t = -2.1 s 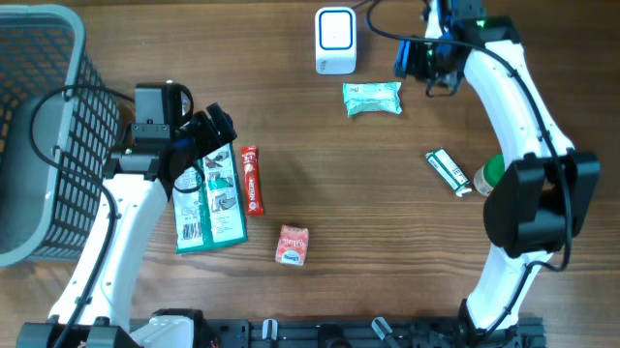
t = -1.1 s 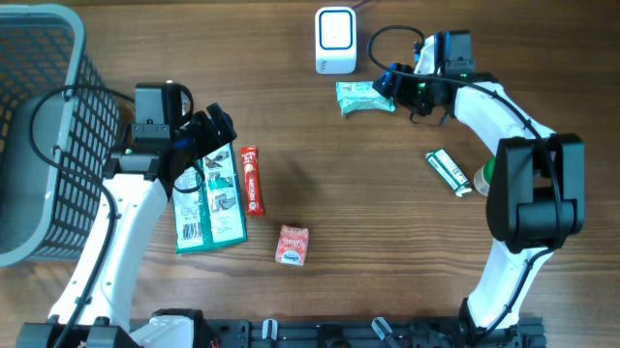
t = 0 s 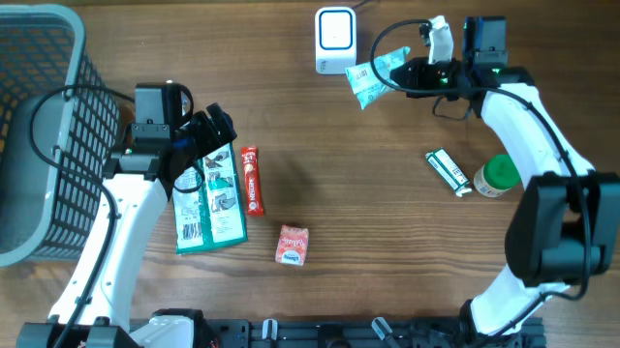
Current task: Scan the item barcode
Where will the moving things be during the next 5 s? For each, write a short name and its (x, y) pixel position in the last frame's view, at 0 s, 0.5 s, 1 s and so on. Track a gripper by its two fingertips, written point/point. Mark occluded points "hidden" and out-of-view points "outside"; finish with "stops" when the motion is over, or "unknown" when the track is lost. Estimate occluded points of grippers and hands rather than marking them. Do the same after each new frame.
teal wipes packet: (377, 76) hidden hidden hidden (359, 8) (343, 19) (337, 25) (331, 30) (347, 52) (381, 148) (388, 174)
robot's right gripper: (393, 75)/(395, 74) (414, 31)/(415, 30) outside (374, 2)/(375, 1) (360, 4)/(361, 3) (345, 19)/(346, 18) (337, 32)/(338, 31) (332, 34)/(333, 33) (370, 41)/(372, 39) (398, 155)/(400, 154) (385, 163)/(410, 152)

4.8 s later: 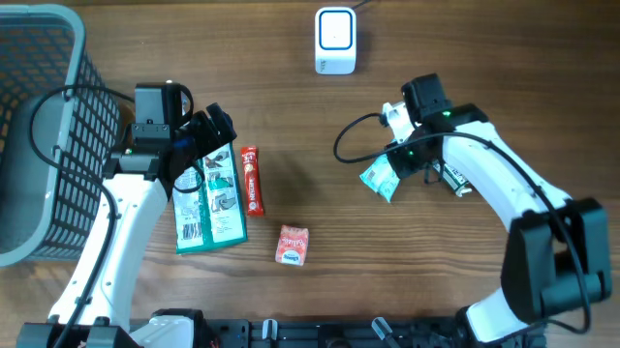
teal wipes packet: (387, 174) (388, 175) (388, 176) (394, 171) (403, 162) hidden (404, 161) stops
robot's right gripper: (398, 162)/(402, 160) (383, 153)/(411, 145) (359, 138)/(372, 139) (373, 183)/(387, 184) (358, 163)/(372, 164) (327, 158)/(341, 157) (297, 205)/(315, 201) (309, 235)/(320, 235) (297, 253)/(308, 254) (295, 251)/(308, 254) (294, 244)/(307, 247)

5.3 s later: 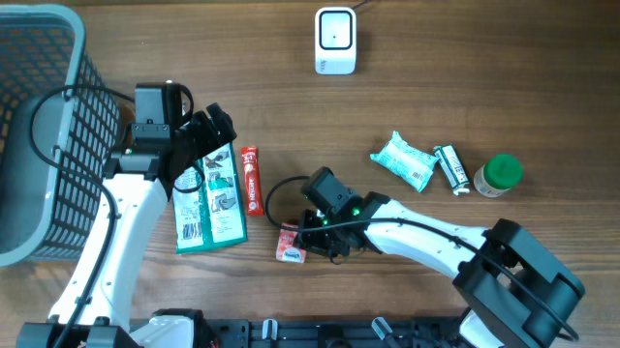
red tissue pack: (293, 244) (294, 235) (292, 230) (285, 225) (289, 209) (304, 171) (322, 138) (351, 78) (373, 10) hidden hidden
robot's right gripper: (296, 244)/(307, 247) (301, 244)/(302, 245) (303, 227)/(304, 227) (290, 225)/(290, 224) (303, 205)/(303, 205) (304, 193)/(304, 192) (331, 128)/(331, 128) (367, 97)/(367, 97) outside (343, 10)/(344, 10) (345, 12)/(345, 11)

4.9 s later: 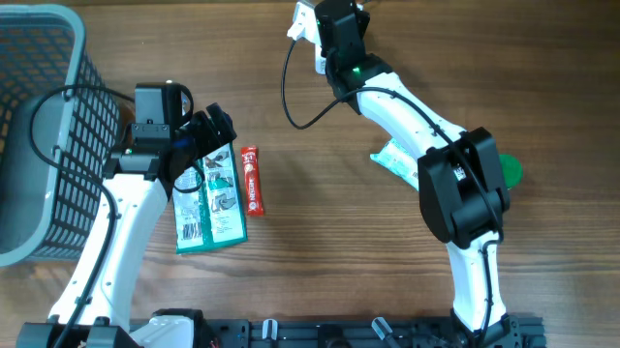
red tissue pack: hidden hidden hidden (381, 95) (411, 157) (415, 168) stops
robot's left gripper: (187, 144)/(228, 121) (187, 144)/(228, 121) (187, 144)/(228, 121) (187, 144)/(228, 121) (187, 144)/(228, 121) (187, 144)/(228, 121) (187, 144)/(228, 121) (178, 135)/(219, 111) (137, 163)/(172, 128) stops
robot's right gripper: (345, 12)/(345, 11) (346, 23)/(346, 23) (347, 30)/(347, 29) (400, 104)/(400, 104) (408, 162)/(427, 157) (373, 120)/(400, 119) (278, 148)/(312, 144) (257, 171)/(283, 167) (249, 188)/(264, 184) (252, 195)/(261, 192) (280, 184)/(284, 183)

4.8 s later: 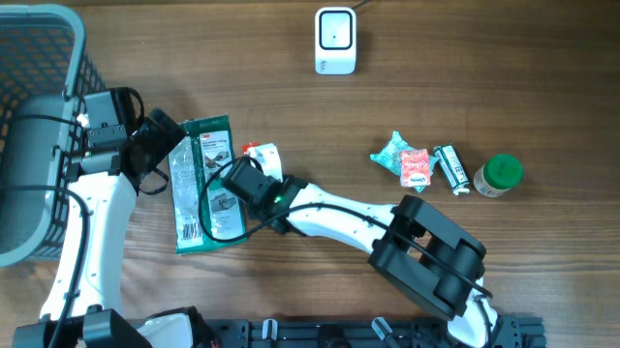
red coffee stick sachet: (256, 177) hidden hidden hidden hidden hidden hidden hidden hidden (350, 110) (361, 54)
robot's right gripper: (266, 189)/(270, 188) (317, 169)/(322, 168) (308, 179)/(318, 176) (311, 185)/(323, 181) (313, 185)/(325, 180) (315, 186)/(323, 182) (319, 184)/(320, 183) (328, 166)/(330, 165) (360, 159)/(360, 158) (360, 146)/(359, 146) (368, 107)/(370, 107)

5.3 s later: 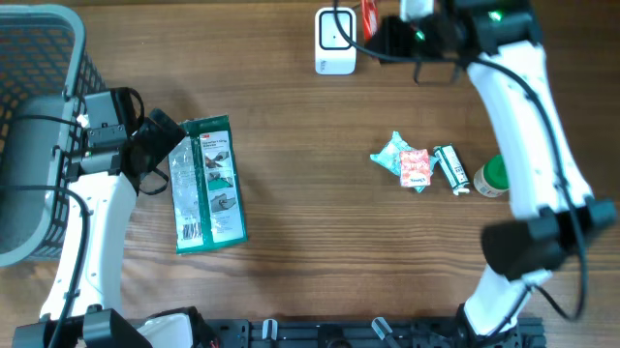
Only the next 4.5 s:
red coffee stick sachet: (369, 13) (357, 18) (346, 24) (360, 24) (390, 21) (426, 121) (429, 137) (431, 143) stops
robot's left gripper: (138, 164)/(172, 129) (138, 164)/(172, 129) (138, 164)/(172, 129) (138, 164)/(172, 129) (138, 164)/(172, 129) (138, 164)/(172, 129) (138, 164)/(172, 129) (138, 164)/(172, 129) (139, 144)/(171, 110) (177, 159)/(177, 159)
robot's right gripper: (366, 42)/(368, 41) (345, 63)/(347, 62) (345, 63)/(347, 62) (344, 71)/(346, 70) (399, 74)/(402, 74) (429, 145)/(431, 144) (428, 157)/(440, 156) (393, 117)/(410, 117) (355, 118)/(377, 117) (355, 117)/(377, 116)

